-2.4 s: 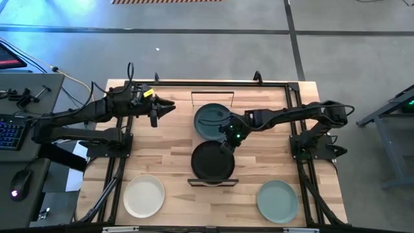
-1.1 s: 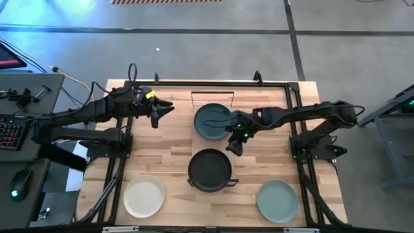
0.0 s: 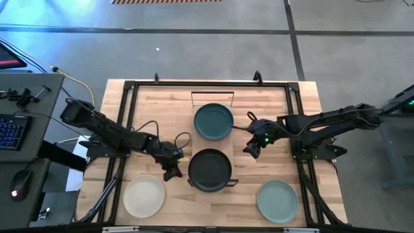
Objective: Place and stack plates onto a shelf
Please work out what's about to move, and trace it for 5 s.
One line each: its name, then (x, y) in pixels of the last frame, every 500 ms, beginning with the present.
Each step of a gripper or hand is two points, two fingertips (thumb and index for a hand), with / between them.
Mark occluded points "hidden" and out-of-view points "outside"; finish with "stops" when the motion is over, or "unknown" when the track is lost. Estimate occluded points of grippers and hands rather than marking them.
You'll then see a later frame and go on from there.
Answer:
black plate: (210, 170) (212, 169) (216, 168) (216, 166) (214, 165) (213, 163) stops
robot's left gripper: (182, 177)/(182, 177) (188, 176)/(188, 176) (194, 163)/(194, 163) (187, 163)/(187, 163) (189, 163)/(189, 163) (192, 158)/(192, 158) (186, 152)/(186, 152) (181, 120)/(181, 120) (175, 113)/(175, 113) (175, 121)/(175, 121) (161, 161)/(162, 164)
robot's right gripper: (243, 151)/(247, 146) (241, 148)/(245, 142) (242, 150)/(246, 144) (246, 167)/(246, 166) (237, 174)/(237, 174) (234, 166)/(234, 166) (240, 163)/(240, 163) (239, 122)/(239, 122) (239, 116)/(239, 116) stops

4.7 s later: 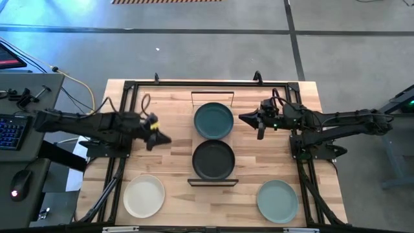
white plate: (144, 196) (144, 196) (144, 196) (144, 196) (149, 183) (176, 137) (191, 130) (207, 124) (215, 120) stops
robot's left gripper: (171, 140)/(171, 141) (152, 168)/(153, 172) (148, 173)/(147, 180) (148, 176)/(148, 181) (146, 164)/(146, 164) (163, 120)/(163, 120) (194, 114)/(194, 114) (200, 114)/(200, 114) (198, 114)/(199, 114) (194, 107)/(199, 109) (184, 101)/(186, 106)
robot's right gripper: (239, 116)/(239, 116) (240, 117)/(240, 117) (241, 119)/(241, 119) (241, 119)/(241, 119) (242, 120)/(242, 120) (242, 118)/(242, 118) (242, 118)/(242, 118) (243, 116)/(243, 116) (243, 117)/(243, 117) (243, 116)/(243, 116) (241, 108)/(241, 108)

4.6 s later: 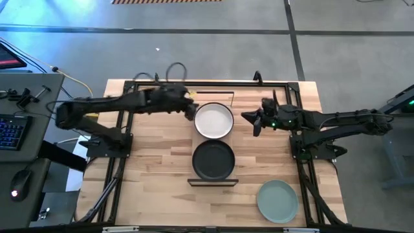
robot's left gripper: (194, 102)/(198, 106) (183, 107)/(185, 112) (183, 112)/(185, 117) stops
robot's right gripper: (242, 115)/(242, 115) (241, 108)/(241, 108) (240, 120)/(241, 118) (264, 167)/(268, 161) (275, 184)/(277, 176) (274, 184)/(276, 176) (281, 181)/(281, 180) (285, 177)/(285, 177) (280, 171)/(280, 170) (273, 180)/(271, 171) (271, 177)/(271, 176)

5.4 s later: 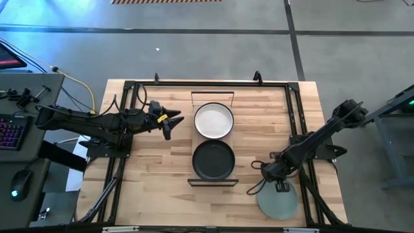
light teal plate: (278, 198) (281, 190) (258, 171) (229, 154) (215, 156) (215, 159) stops
robot's left gripper: (181, 112)/(184, 117) (182, 113)/(184, 119) (182, 112)/(184, 117) (182, 110)/(184, 116) (178, 106)/(180, 112) (177, 106)/(179, 112) (177, 106)/(179, 113) (170, 102)/(172, 108) (169, 101)/(171, 106) (169, 101)/(171, 107) (159, 102)/(159, 104)
robot's right gripper: (274, 178)/(274, 178) (283, 170)/(283, 170) (265, 154)/(265, 154) (241, 141)/(241, 141) (226, 142)/(226, 142) (228, 146)/(228, 146) (225, 148)/(228, 144) (244, 142)/(247, 135) (241, 118)/(243, 110) stops

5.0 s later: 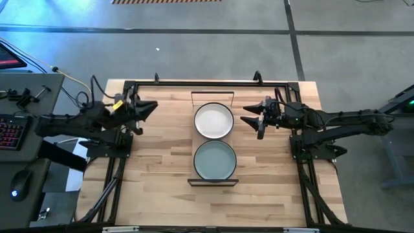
robot's left gripper: (159, 102)/(159, 104) (154, 114)/(154, 114) (157, 119)/(157, 119) (158, 119)/(158, 119) (158, 119)/(158, 119) (159, 120)/(159, 120) (159, 121)/(159, 121) (160, 122)/(160, 122) (162, 128)/(162, 128) (163, 134)/(163, 134) (163, 134)/(163, 134)
robot's right gripper: (241, 117)/(243, 109) (241, 116)/(244, 108) (242, 122)/(244, 115) (270, 128)/(270, 127) (266, 134)/(266, 134) (263, 143)/(263, 143) (262, 143)/(262, 143) stops

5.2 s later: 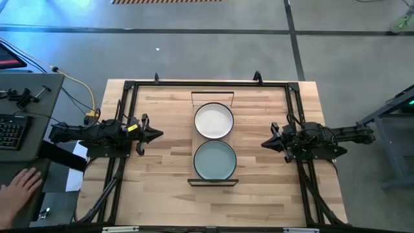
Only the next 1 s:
human hand: (3, 186)/(25, 170) (6, 186)/(21, 172) (8, 186)/(17, 174)

